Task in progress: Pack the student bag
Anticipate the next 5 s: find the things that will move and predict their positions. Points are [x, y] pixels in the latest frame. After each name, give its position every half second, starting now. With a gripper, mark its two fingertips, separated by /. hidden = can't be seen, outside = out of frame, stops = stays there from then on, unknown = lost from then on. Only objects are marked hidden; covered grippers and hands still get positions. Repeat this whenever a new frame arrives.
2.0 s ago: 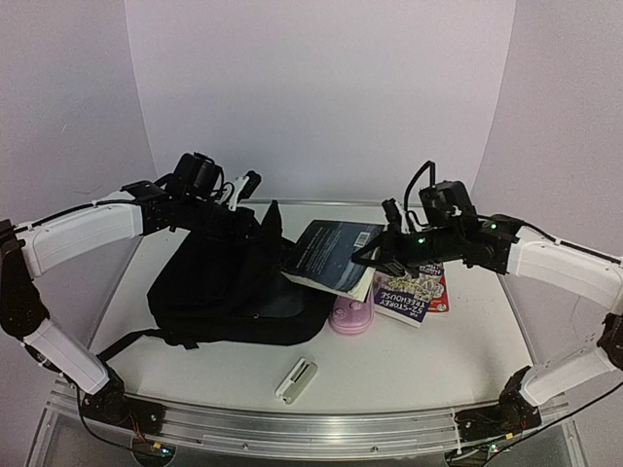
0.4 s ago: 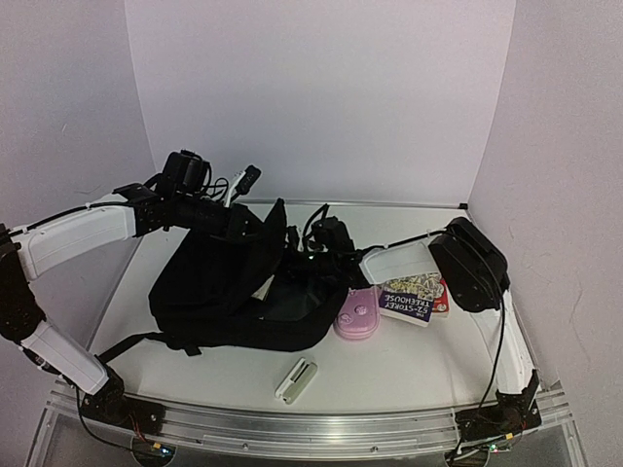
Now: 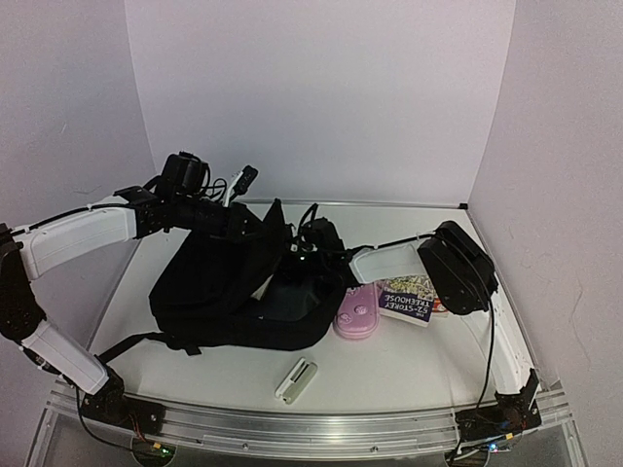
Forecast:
purple Treehouse book: [412, 289] [412, 289] [412, 289] [412, 289] [412, 289] [412, 289] [412, 287] [409, 271] [401, 224] [331, 245] [304, 255]
left gripper: [269, 229]/[267, 233] [256, 221]/[254, 225] [248, 224]/[246, 228] [244, 228]/[242, 232] [242, 229]/[240, 233] [242, 228]/[240, 232] [243, 229]/[241, 233] [246, 226]/[245, 230] [258, 209]/[257, 213] [278, 209]/[274, 215] [280, 225]/[276, 230]
right gripper: [263, 258]/[266, 268] [275, 247]/[282, 267] [324, 243]/[343, 258] [387, 282]/[415, 302] [413, 300]/[439, 322] [413, 304]/[431, 325] [413, 305]/[425, 323] [414, 292]/[421, 304] [412, 247]/[417, 255] [361, 259]/[366, 265] [339, 265]/[344, 271]

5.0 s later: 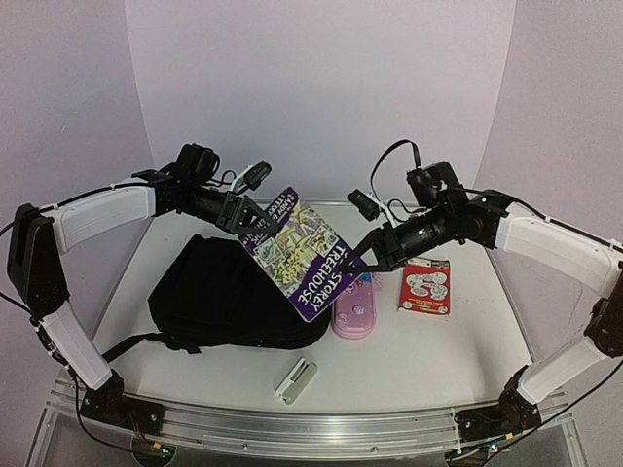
purple Treehouse book: [303, 255] [297, 256] [306, 223] [305, 206] [334, 211] [389, 223] [396, 224] [376, 237] [323, 269] [294, 278] [278, 264]
left gripper: [279, 227]/[275, 232] [278, 229]/[274, 233] [281, 203]/[278, 207] [277, 189]/[275, 193] [294, 216]/[289, 225] [326, 271]/[316, 286] [316, 291]/[304, 301] [290, 271]/[285, 274] [263, 227]/[260, 231] [261, 222]/[259, 226] [258, 220]/[256, 224]
right gripper: [339, 265]/[344, 271] [332, 261]/[337, 267] [327, 215]/[336, 222] [328, 205]/[334, 211] [352, 210]/[356, 216] [395, 226]/[399, 232] [402, 225]/[406, 232] [384, 228]/[389, 236] [342, 255]/[346, 262] [312, 264]/[317, 271] [295, 253]/[300, 260]

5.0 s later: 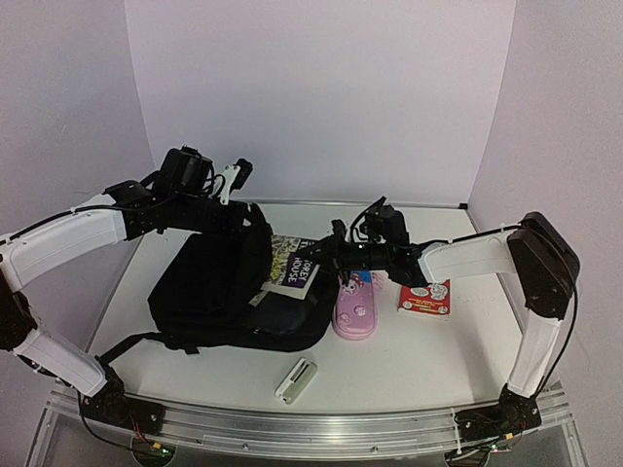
purple Treehouse book: [279, 264] [258, 266] [246, 266] [247, 266] [248, 267] [248, 267] [248, 267] hidden hidden hidden hidden
red book: [425, 287] [425, 287] [425, 287] [425, 287] [425, 287] [425, 287] [423, 286] [417, 283] [409, 275] [396, 246] [375, 239]
left gripper: [258, 220]/[256, 224] [258, 220]/[256, 224] [263, 223]/[261, 227] [251, 220]/[249, 224] [249, 225]/[247, 229] [256, 237]/[253, 241] [263, 241]/[260, 246] [268, 230]/[266, 235] [279, 220]/[278, 226] [312, 216]/[309, 222] [318, 218]/[311, 232]
right gripper: [296, 253]/[301, 260] [279, 259]/[284, 267] [268, 256]/[273, 265] [284, 237]/[299, 251] [378, 255]/[400, 274] [436, 284]/[457, 304] [436, 297]/[452, 313] [431, 291]/[442, 302] [425, 277]/[431, 283] [412, 229]/[417, 236] [389, 219]/[395, 226]

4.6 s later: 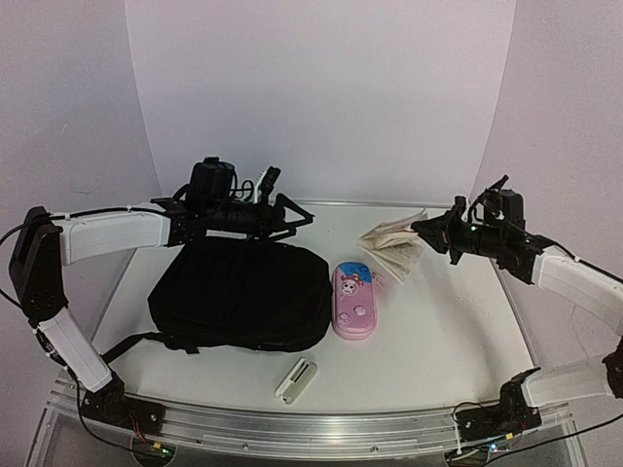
red book: [395, 244] [372, 239] [348, 233] [338, 236] [334, 243] [329, 249] [323, 262] [326, 267] [339, 257] [403, 222] [407, 228]
left gripper: [314, 216]/[311, 222] [319, 218]/[311, 233] [323, 221]/[310, 244] [319, 227]/[308, 246] [311, 235]/[306, 243] [300, 241]/[298, 245] [290, 249]/[287, 253] [289, 250]/[285, 255] [296, 245]/[292, 251] [308, 257]/[299, 266] [321, 283]/[308, 291]
right gripper: [411, 226]/[417, 233] [386, 218]/[392, 225] [362, 211]/[367, 218] [353, 216]/[365, 228] [352, 228]/[374, 248] [356, 233]/[373, 247] [352, 240]/[359, 247] [349, 241]/[353, 247] [362, 235]/[366, 241] [420, 210]/[424, 217] [425, 217]/[430, 224]

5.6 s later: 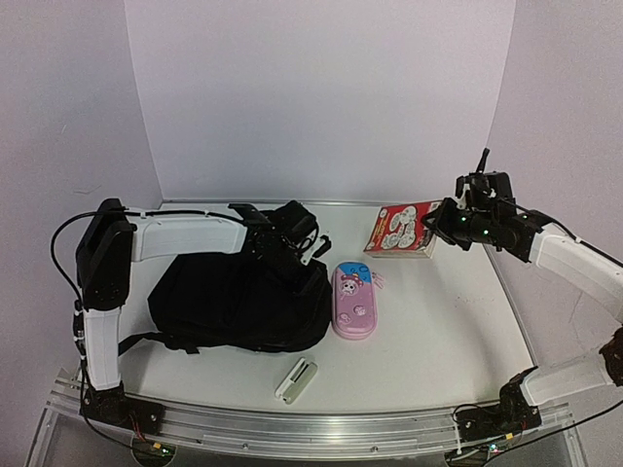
red book: [403, 230] [366, 254] [320, 261] [271, 262] [240, 264] [237, 264] stops
left gripper: [306, 291]/[299, 296] [269, 215]/[266, 220] [274, 220]/[271, 224] [274, 221]/[271, 225] [274, 221]/[272, 225] [270, 220]/[268, 224] [260, 216]/[258, 220] stops
right gripper: [421, 219]/[425, 226] [389, 234]/[394, 241] [345, 247]/[350, 253] [299, 255]/[304, 262] [268, 253]/[273, 261] [272, 250]/[280, 266] [309, 239]/[325, 258] [334, 263]/[352, 279] [350, 282]/[367, 296] [359, 294]/[375, 306] [355, 290]/[368, 301]

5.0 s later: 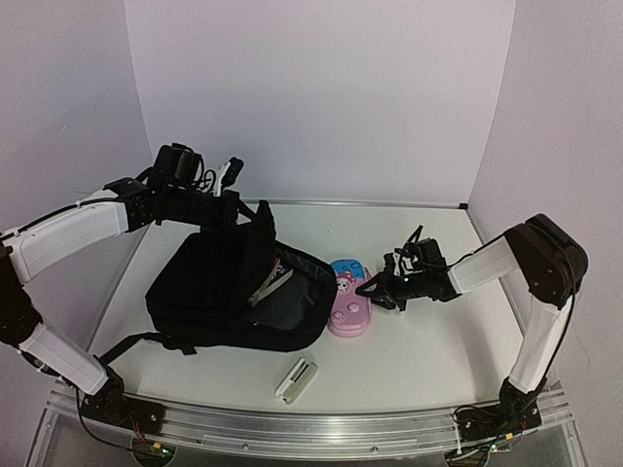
pink pencil case: [349, 298] [334, 290] [319, 282] [304, 274] [274, 280] [246, 286] [239, 284] [238, 285] [237, 289] stops
left gripper: [259, 216]/[257, 220] [260, 217]/[258, 220] [260, 217]/[258, 221] [261, 218]/[259, 222] [263, 217]/[261, 221] [266, 216]/[264, 220] [267, 214]/[265, 218] [270, 214]/[267, 218] [274, 231]/[267, 237] [260, 246]/[245, 254] [219, 252]/[205, 257]
right gripper: [355, 290]/[369, 301] [341, 282]/[354, 292] [326, 273]/[337, 281] [311, 263]/[320, 271] [282, 269]/[291, 277] [255, 274]/[264, 282] [257, 267]/[267, 280] [290, 253]/[304, 271] [319, 246]/[337, 261] [308, 237]/[326, 250] [297, 235]/[311, 244]

